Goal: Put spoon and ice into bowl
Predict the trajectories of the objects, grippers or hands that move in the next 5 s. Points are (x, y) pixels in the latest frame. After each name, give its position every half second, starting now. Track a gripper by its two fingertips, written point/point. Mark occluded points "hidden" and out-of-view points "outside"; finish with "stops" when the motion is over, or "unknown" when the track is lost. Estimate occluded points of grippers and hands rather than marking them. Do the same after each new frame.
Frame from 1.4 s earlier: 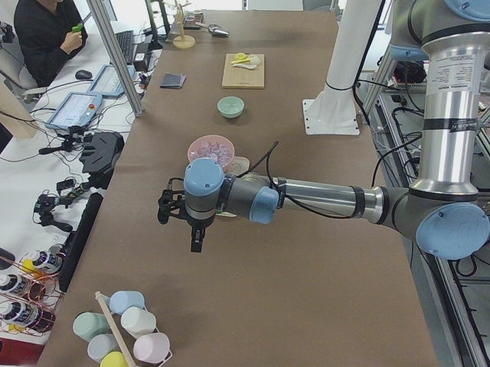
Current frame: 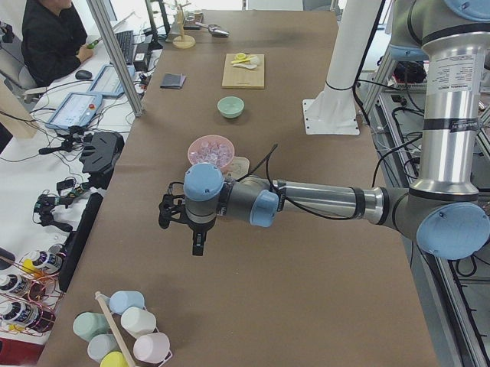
robot's left gripper: (198, 249)/(202, 221) (199, 250)/(202, 223) (199, 250)/(202, 223) (199, 250)/(202, 223) (199, 250)/(202, 223) (199, 251)/(202, 223) (198, 249)/(201, 221) (192, 227)/(199, 200) (187, 185)/(201, 164) (189, 161)/(204, 145) (198, 150)/(213, 137)
robot's right gripper: (246, 8)/(245, 3) (246, 8)/(245, 3) (245, 8)/(245, 3) (245, 8)/(245, 3) (245, 8)/(245, 3) (245, 8)/(245, 3) (245, 8)/(245, 3) (244, 8)/(244, 2) (239, 5)/(238, 0) (236, 5)/(235, 1) (235, 7)/(234, 4)

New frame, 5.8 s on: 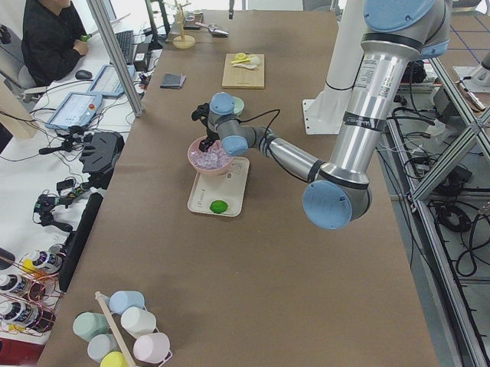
clear ice cube: (205, 159) (205, 159) (205, 159) (206, 158) (208, 154) (207, 143) (204, 128) (202, 114) (214, 103) stops
robot's left gripper: (206, 150)/(220, 138) (205, 155)/(219, 143) (206, 159)/(219, 148) (208, 160)/(219, 151) (212, 156)/(216, 153) (217, 140)/(220, 136) (210, 122)/(212, 118) (206, 111)/(208, 107) (215, 100)/(217, 96) stops
robot's right gripper: (231, 21)/(232, 17) (231, 28)/(233, 23) (231, 32)/(232, 27) (231, 34)/(232, 29) (231, 34)/(231, 29) (230, 37)/(231, 32) (232, 53)/(234, 47) (236, 63)/(238, 57) (238, 66)/(239, 61) (239, 69)/(241, 63) (240, 68)/(240, 65)

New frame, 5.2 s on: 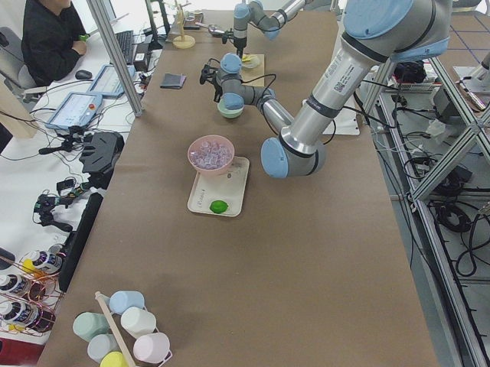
white spoon: (245, 66) (240, 62) (236, 61) (232, 61) (230, 69) (227, 79) (224, 90) (224, 97) (225, 102) (226, 106) (226, 106)
clear ice cube: (217, 102) (224, 106) (225, 108) (226, 110) hidden hidden hidden hidden hidden hidden hidden
robot's left gripper: (216, 99)/(218, 95) (223, 103)/(224, 100) (232, 106)/(233, 102) (228, 107)/(232, 96) (205, 109)/(212, 93) (162, 138)/(176, 122) (146, 164)/(166, 146) (143, 170)/(163, 151) (145, 176)/(165, 157) (157, 204)/(174, 182) (178, 230)/(192, 206)
robot's right gripper: (240, 68)/(240, 66) (235, 62)/(235, 61) (229, 61)/(229, 59) (227, 60)/(227, 59) (228, 67)/(228, 66) (224, 81)/(225, 80) (216, 92)/(217, 90) (219, 98)/(221, 95) (221, 92)/(225, 85) (224, 45)/(225, 36) (230, 21)/(230, 13)

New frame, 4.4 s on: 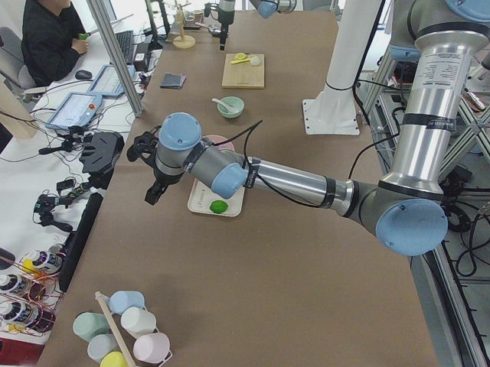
robot's left gripper: (155, 199)/(172, 177) (175, 227)/(189, 203) (186, 252)/(197, 227) (187, 266)/(197, 239) (186, 263)/(193, 236) (185, 262)/(192, 235) (190, 260)/(195, 233) (198, 259)/(202, 232) stops
robot's right gripper: (222, 52)/(224, 43) (229, 23)/(229, 14) (238, 14)/(237, 5) (242, 8)/(243, 2) (247, 9)/(247, 4) stops

